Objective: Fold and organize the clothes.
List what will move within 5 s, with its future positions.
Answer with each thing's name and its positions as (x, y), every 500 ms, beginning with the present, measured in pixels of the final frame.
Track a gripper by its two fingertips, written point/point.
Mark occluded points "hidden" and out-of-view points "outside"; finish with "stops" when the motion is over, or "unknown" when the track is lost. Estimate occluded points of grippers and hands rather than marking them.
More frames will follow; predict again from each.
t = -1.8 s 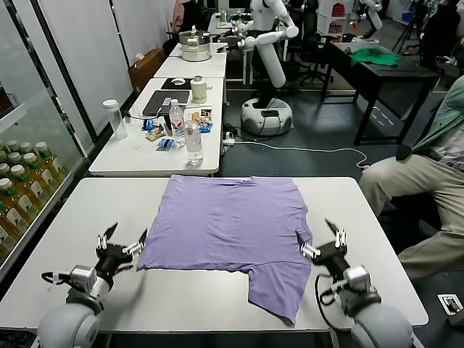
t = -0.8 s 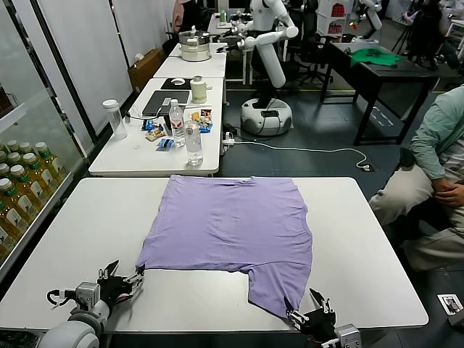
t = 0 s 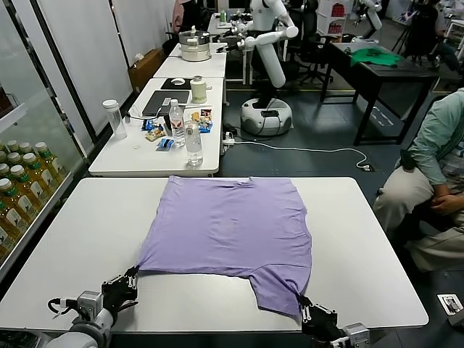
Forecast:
purple T-shirt: (233, 234) (228, 242) (227, 241) (227, 235) (227, 233) (227, 234) (227, 238) (227, 242) (227, 249) (227, 257) (227, 257)
robot's left gripper: (136, 268)/(137, 268) (120, 291)/(122, 291) (123, 269)/(125, 270) (131, 246)/(133, 246) (136, 234)/(143, 235) (120, 237)/(144, 242) (125, 258)/(145, 261) (136, 262)/(141, 263) (126, 285)/(129, 285) (111, 252)/(131, 255) (125, 215)/(151, 220)
robot's right gripper: (303, 293)/(301, 294) (310, 294)/(307, 295) (309, 271)/(307, 272) (300, 257)/(298, 257) (304, 247)/(294, 249) (317, 262)/(291, 266) (310, 275)/(292, 277) (307, 276)/(304, 276) (324, 285)/(317, 287) (320, 233)/(298, 235) (293, 185)/(270, 185)

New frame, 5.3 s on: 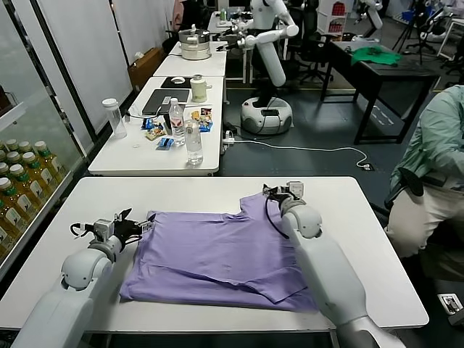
purple T-shirt: (227, 257) (226, 257) (224, 257) (222, 258) (220, 263) (217, 268) (217, 269) (217, 269) (217, 270) (174, 264) (151, 261)
robot's left gripper: (130, 210)/(154, 215) (132, 209)/(156, 213) (142, 213)/(152, 215) (142, 211)/(143, 211) (136, 224)/(138, 224) (135, 241)/(136, 241) (122, 244)/(138, 248) (119, 256)/(147, 256) (133, 263)/(145, 262) (101, 245)/(104, 245) (58, 225)/(61, 225)
robot's right gripper: (284, 187)/(261, 188) (278, 193)/(260, 193) (269, 193)/(264, 193) (275, 188)/(273, 188) (287, 211)/(285, 211) (294, 231)/(290, 232) (305, 241)/(285, 244) (310, 248)/(281, 254) (310, 251)/(281, 257) (311, 249)/(282, 256) (311, 247)/(282, 254)

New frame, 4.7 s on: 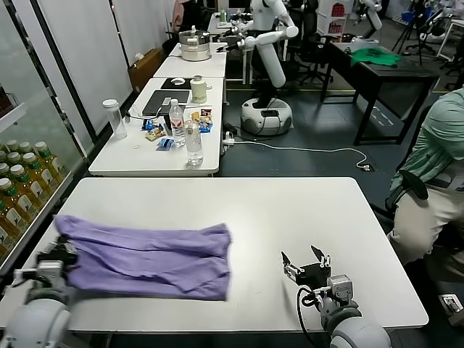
purple T-shirt: (145, 261) (155, 261) (163, 262) (165, 262) (165, 262) (166, 262) (158, 259) (109, 249) (123, 243) (171, 249) (183, 254)
robot's left gripper: (59, 234)/(62, 234) (103, 228)/(106, 228) (178, 233)/(181, 233) (167, 224)/(186, 225) (113, 246)/(144, 246) (118, 254)/(140, 252) (135, 255)/(140, 254) (70, 221)/(72, 221) (121, 215)/(123, 215) (196, 215)/(207, 217) (118, 194)/(149, 198)
robot's right gripper: (310, 248)/(281, 255) (312, 248)/(283, 255) (314, 249)/(284, 255) (312, 248)/(282, 254) (309, 247)/(280, 254) (308, 246)/(279, 253) (309, 246)/(280, 253) (309, 245)/(279, 252) (310, 247)/(281, 254) (313, 248)/(284, 254) (291, 241)/(263, 247)

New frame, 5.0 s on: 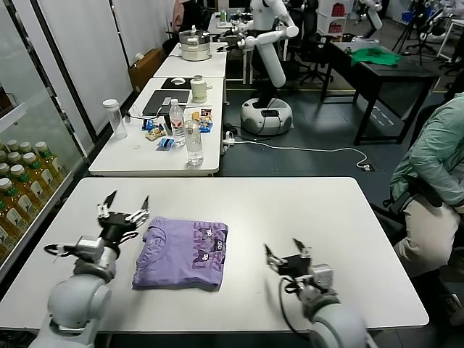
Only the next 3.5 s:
purple T-shirt: (183, 254) (183, 254) (183, 254) (195, 253) (217, 252) stops
robot's left gripper: (118, 194)/(149, 198) (87, 205)/(122, 208) (81, 209)/(115, 212) (81, 211)/(116, 214) (87, 211)/(121, 214) (92, 207)/(126, 211) (100, 204)/(133, 208) (106, 203)/(138, 208)
robot's right gripper: (291, 241)/(263, 247) (241, 250)/(214, 255) (223, 250)/(209, 251) (225, 248)/(223, 248) (255, 239)/(251, 240) (287, 225)/(267, 231) (311, 208)/(283, 216) (324, 202)/(296, 209)

